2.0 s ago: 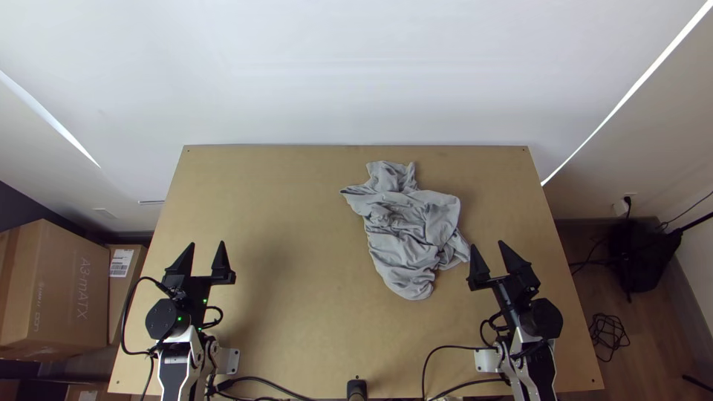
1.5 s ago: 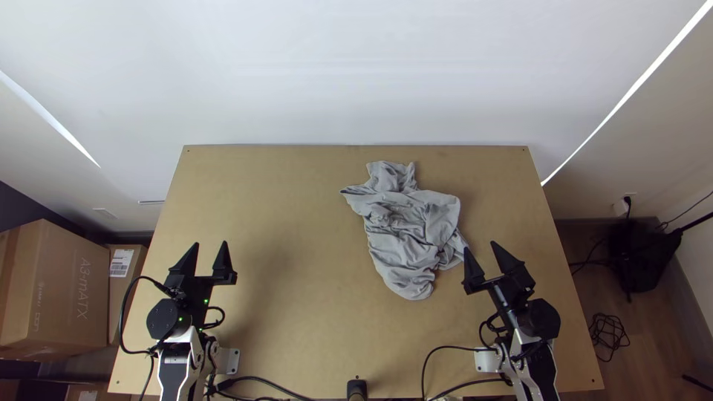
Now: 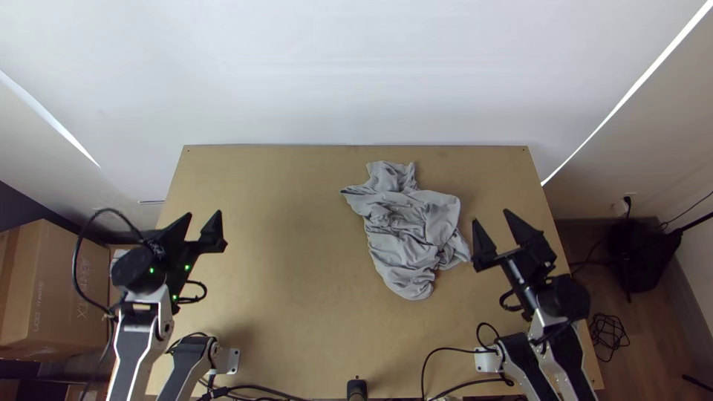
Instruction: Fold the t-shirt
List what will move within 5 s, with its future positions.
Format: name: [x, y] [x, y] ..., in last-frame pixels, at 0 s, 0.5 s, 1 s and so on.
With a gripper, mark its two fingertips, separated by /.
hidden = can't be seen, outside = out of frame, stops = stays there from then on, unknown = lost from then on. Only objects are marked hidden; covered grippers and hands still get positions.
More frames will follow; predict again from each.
gray t-shirt: [407, 227] [407, 227] [407, 227] [407, 227] [406, 227] [407, 225] [409, 222] [411, 221] [413, 221] [381, 208] [380, 213]
robot's left gripper: [195, 213]/[227, 211] [222, 208]/[253, 207] [219, 214]/[250, 210] [217, 215]/[247, 209] [236, 231]/[266, 232] [286, 236]/[312, 249] [349, 253]/[370, 274] [381, 264]/[400, 286] [375, 252]/[395, 272] [309, 191]/[337, 204] [295, 219]/[321, 233]
robot's right gripper: [470, 216]/[505, 206] [448, 184]/[480, 178] [441, 185]/[468, 190] [431, 193]/[456, 199] [425, 191]/[450, 197] [428, 160]/[454, 167] [435, 147]/[461, 154] [436, 143]/[463, 150] [452, 143]/[479, 151] [468, 136]/[496, 146] [471, 154]/[500, 161]

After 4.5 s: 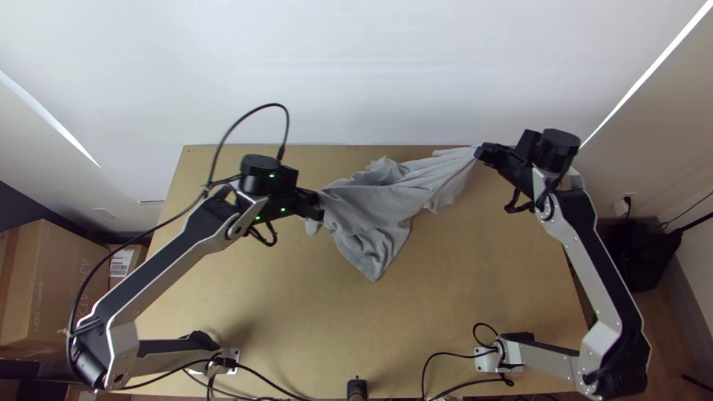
gray t-shirt: [381, 208] [380, 213] [379, 219] [379, 222] [379, 222] [379, 222] [373, 219] [365, 216] [357, 213] [344, 153] [366, 175]
robot's left gripper: [309, 191]/[337, 204] [295, 219]/[321, 233] [311, 224]/[335, 234] [303, 194]/[327, 200] [277, 228]/[301, 233] [279, 243]/[303, 255] [283, 242]/[305, 256] [280, 229]/[304, 241] [236, 184]/[267, 188] [140, 100]/[185, 99] outside/[49, 87]
robot's right gripper: [468, 136]/[496, 146] [471, 154]/[500, 161] [461, 171]/[486, 181] [460, 172]/[484, 182] [459, 174]/[483, 184] [455, 174]/[479, 184] [455, 177]/[479, 188] [464, 181]/[488, 193] [474, 169]/[501, 183] [515, 62]/[546, 80] [701, 36]/outside

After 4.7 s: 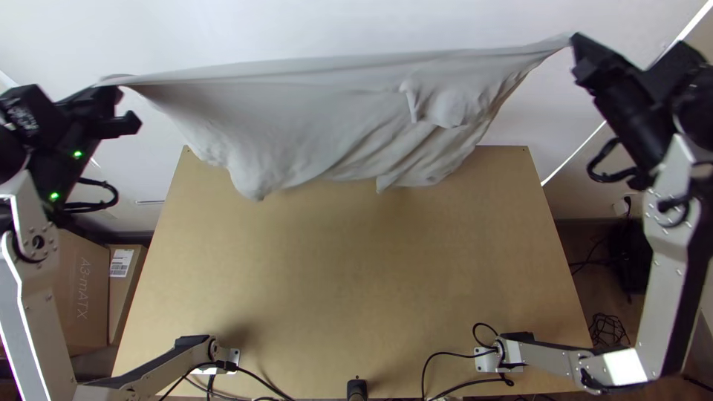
gray t-shirt: [339, 120] [384, 212] [360, 283] [353, 304] [354, 290] [351, 259] [352, 239] stops
robot's left gripper: [86, 82]/[137, 76] outside [101, 197]/[146, 195] [208, 221]/[239, 218] [233, 206]/[259, 200] [237, 170]/[262, 164] [238, 156]/[262, 149] [214, 138]/[240, 129] [197, 161]/[225, 152] [194, 172]/[223, 164] [194, 173]/[223, 165]
robot's right gripper: [565, 15]/[598, 36] outside [578, 146]/[601, 151] [454, 186]/[479, 196] [439, 184]/[441, 186] [426, 147]/[447, 160] [436, 135]/[459, 145] [476, 153]/[504, 167] [479, 225]/[504, 237] [455, 277]/[480, 282] [447, 274]/[471, 278]

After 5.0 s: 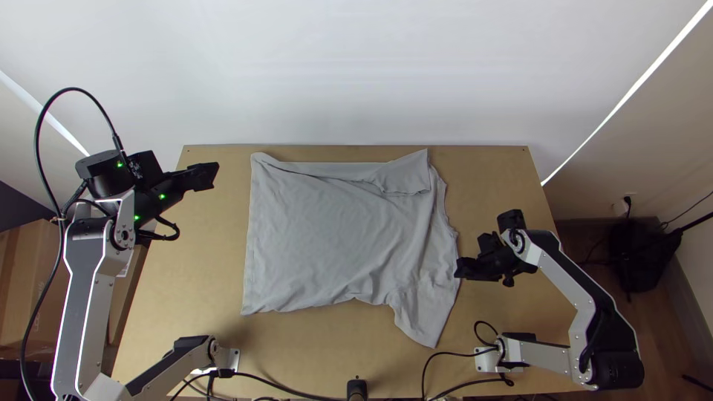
gray t-shirt: [352, 239] [352, 239] [352, 239] [352, 239] [352, 239] [355, 236] [360, 208] [352, 162] [360, 208] [368, 254] [357, 275]
robot's left gripper: [194, 173]/[223, 165] [205, 197]/[235, 197] [217, 283]/[240, 300] [227, 305]/[242, 331] [240, 299]/[254, 324] [245, 288]/[263, 309] [227, 208]/[259, 215] [168, 103]/[213, 104] [61, 46]/[121, 38] outside [94, 196]/[138, 190]
robot's right gripper: [447, 274]/[471, 278] [439, 278]/[464, 279] [441, 274]/[466, 275] [442, 273]/[467, 275] [443, 275]/[469, 277] [451, 269]/[477, 273] [468, 221]/[492, 230] [501, 104]/[532, 112] [559, 46]/[599, 51] outside [539, 159]/[573, 156]

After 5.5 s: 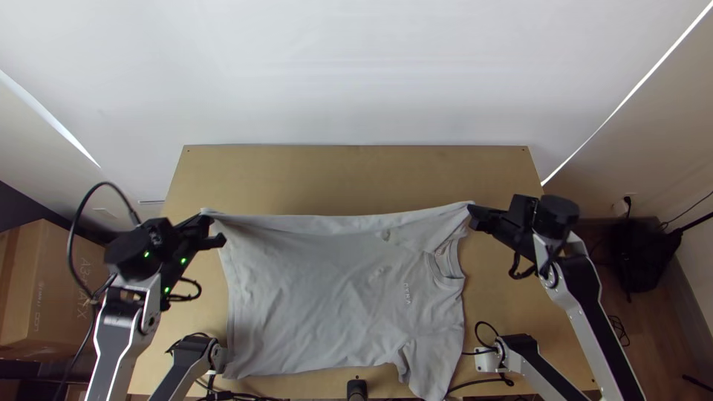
gray t-shirt: [346, 296] [348, 291] [355, 268] [361, 248] [362, 248] [362, 254] [362, 257] stops
robot's left gripper: [196, 213]/[229, 210] [228, 204]/[257, 201] [238, 185]/[264, 181] [247, 170]/[272, 164] [246, 178]/[272, 172] [244, 195]/[270, 188] [243, 205]/[269, 198] [240, 211]/[265, 204] [241, 219]/[266, 212] [226, 213]/[252, 205] [213, 217]/[241, 209]
robot's right gripper: [454, 202]/[480, 205] [436, 194]/[460, 200] [437, 170]/[459, 179] [440, 156]/[460, 165] [441, 159]/[463, 170] [442, 177]/[464, 189] [437, 194]/[460, 204] [443, 199]/[466, 210] [447, 208]/[470, 218] [471, 222]/[496, 238] [466, 284]/[491, 301]

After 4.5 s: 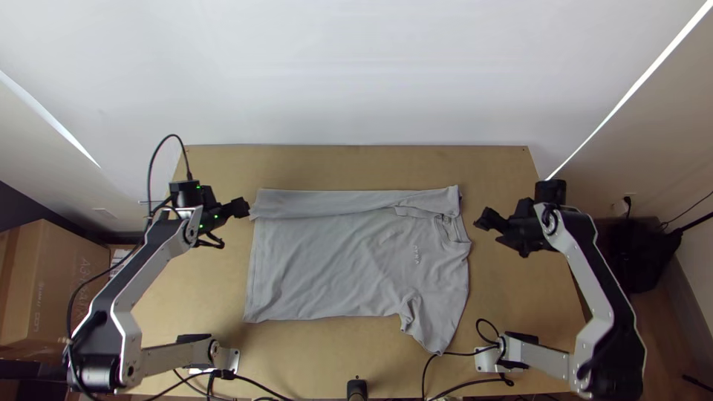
gray t-shirt: [362, 260] [362, 260] [362, 260] [362, 260] [362, 260] [362, 260] [362, 260] [364, 256] [362, 243] [358, 227] [358, 218]
robot's left gripper: [226, 213]/[252, 205] [213, 217]/[241, 209] [210, 219]/[239, 212] [210, 235]/[239, 231] [217, 299]/[242, 312] [229, 306]/[249, 328] [247, 300]/[264, 322] [232, 290]/[251, 309] [244, 256]/[244, 256] [246, 213]/[246, 213] [251, 179]/[270, 184]
robot's right gripper: [471, 222]/[496, 238] [466, 284]/[491, 301] [455, 278]/[480, 290] [448, 288]/[475, 297] [447, 289]/[474, 297] [445, 291]/[473, 296] [446, 290]/[474, 296] [458, 278]/[484, 289] [456, 248]/[482, 257] [452, 214]/[478, 224] [445, 189]/[468, 200]

